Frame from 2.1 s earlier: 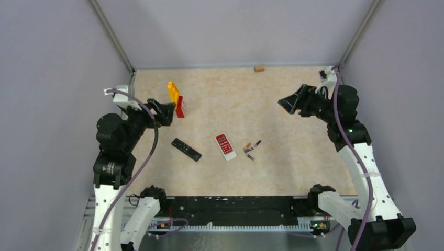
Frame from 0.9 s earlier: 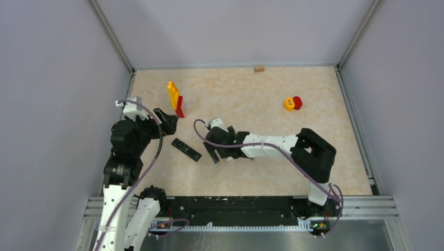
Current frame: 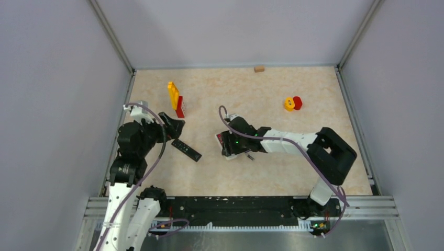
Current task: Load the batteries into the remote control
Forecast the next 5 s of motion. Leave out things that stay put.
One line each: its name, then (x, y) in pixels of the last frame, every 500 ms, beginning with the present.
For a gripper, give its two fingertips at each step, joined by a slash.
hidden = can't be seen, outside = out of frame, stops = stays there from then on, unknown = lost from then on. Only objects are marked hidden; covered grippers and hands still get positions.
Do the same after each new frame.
white remote with red face: (225, 146) (210, 135) (202, 130) (201, 130) (199, 129) (202, 123) (204, 118) (198, 122) (195, 120) (194, 116) (195, 115)
robot's left gripper: (166, 124)/(183, 121) (188, 121)/(197, 119) (198, 119)/(199, 118) (198, 121)/(200, 118) (192, 124)/(196, 117) (189, 126)/(197, 115) (196, 118)/(199, 115) (200, 117)/(199, 117) (200, 116)/(200, 116) (197, 111)/(198, 110) (197, 110)/(197, 110)
robot's right gripper: (223, 153)/(233, 150) (206, 138)/(208, 137) (207, 138)/(206, 138) (203, 136)/(206, 134) (197, 139)/(207, 132) (201, 135)/(204, 133) (207, 124)/(208, 123) (203, 129)/(203, 129) (200, 127)/(201, 126) (203, 124)/(204, 126) (204, 120)/(204, 122)

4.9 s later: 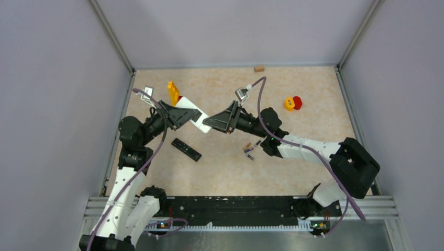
white remote with red face: (194, 115) (196, 114) (197, 113) (195, 111) (193, 112) (188, 114) (191, 117) (194, 118) (195, 120) (197, 125) (197, 127)
white battery cover: (206, 125) (207, 125) (208, 124) (207, 121) (208, 121) (221, 119) (257, 127) (272, 142) (272, 143) hidden hidden
robot's left gripper: (197, 110)/(197, 110) (199, 109)/(200, 108) (199, 108)/(200, 106) (196, 106)/(197, 104) (192, 107)/(193, 106) (189, 111)/(191, 110) (193, 114)/(195, 114) (196, 113)/(198, 114) (198, 115)/(199, 116) (201, 122)/(202, 125) (202, 123)/(202, 125)
robot's right gripper: (204, 121)/(204, 122) (205, 122)/(205, 122) (206, 121)/(207, 122) (205, 120)/(206, 124) (204, 123)/(205, 125) (214, 120)/(215, 121) (261, 133)/(261, 133) (271, 143)/(275, 145) (268, 139)/(277, 141) (251, 149)/(259, 146) (246, 153)/(250, 150)

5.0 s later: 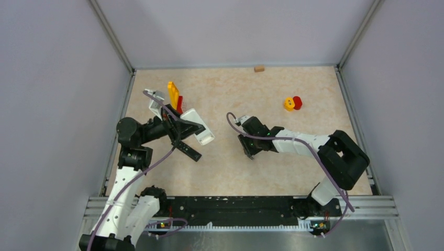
white remote with red face: (197, 127) (197, 128) (194, 121) (190, 105) (194, 106) (193, 102) (191, 100) stops
dark battery: (250, 157) (250, 157) (248, 151) (234, 119) (222, 105) (211, 101) (205, 98) (203, 98) stops
robot's left gripper: (202, 123)/(202, 125) (201, 124)/(202, 126) (198, 116)/(199, 118) (191, 100)/(191, 99) (196, 101)/(195, 100) (195, 97)/(193, 96) (192, 94)/(190, 94) stops
robot's right gripper: (246, 153)/(250, 150) (246, 156)/(249, 153) (247, 148)/(247, 148) (235, 113)/(235, 113) (223, 97)/(224, 97) (211, 94)/(212, 94) (206, 93)/(206, 93) stops

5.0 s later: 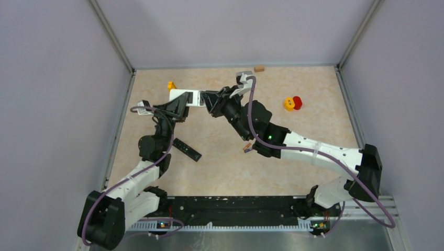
robot's right gripper: (202, 92)/(205, 91) (204, 93)/(210, 92) (212, 88)/(227, 94) (203, 91)/(209, 106) (197, 95)/(203, 111) (199, 91)/(203, 106) (202, 89)/(206, 103) (204, 90)/(206, 101) (204, 91)/(206, 99) stops

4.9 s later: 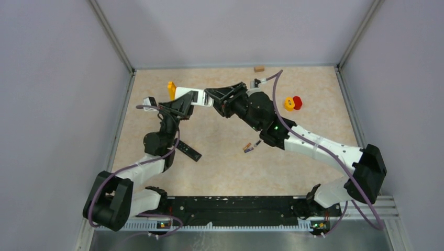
white remote with red face: (194, 96) (196, 96) (197, 97) (195, 101) (194, 108) (199, 118) stops
dark battery: (207, 99) (209, 99) (209, 101) (207, 103) (206, 111) (211, 124) stops
robot's left gripper: (194, 91)/(192, 90) (196, 90)/(194, 89) (197, 91)/(195, 90) (194, 94)/(192, 93) (193, 102)/(193, 102) (202, 113)/(203, 114) stops
robot's right gripper: (206, 91)/(207, 97) (208, 92)/(209, 97) (210, 98)/(212, 100) (208, 102)/(215, 104) (220, 101)/(229, 102) (244, 127)/(250, 128) (250, 146)/(257, 148) (248, 146)/(253, 147) (247, 149)/(253, 151) (247, 148)/(252, 150) (250, 150)/(252, 150)

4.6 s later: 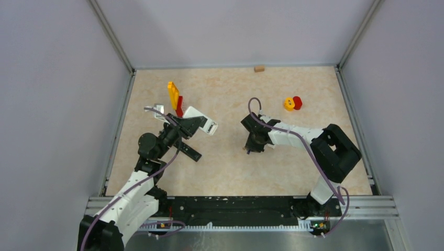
white remote with red face: (201, 121) (201, 120) (201, 119) (202, 118) (203, 112) (204, 112) (204, 115) (205, 119) stops
dark battery: (211, 128) (211, 127) (211, 126) (212, 125) (214, 118) (214, 118) (214, 121) (215, 125) stops
blue battery: (249, 150) (246, 140) (243, 129) (239, 119) (231, 108) (224, 115) (218, 130) stops
robot's left gripper: (202, 116)/(203, 116) (201, 116)/(203, 116) (199, 115)/(201, 115) (202, 114)/(204, 114) (204, 105)/(205, 105) (203, 104)/(204, 104) (205, 111)/(206, 110) (207, 114)/(208, 114) stops
robot's right gripper: (249, 149)/(252, 150) (250, 150)/(252, 150) (250, 147)/(252, 147) (239, 119)/(240, 118) (234, 108)/(235, 107) (221, 119)/(222, 120) (218, 129)/(219, 130) (217, 131)/(218, 132) (217, 129)/(218, 130) stops

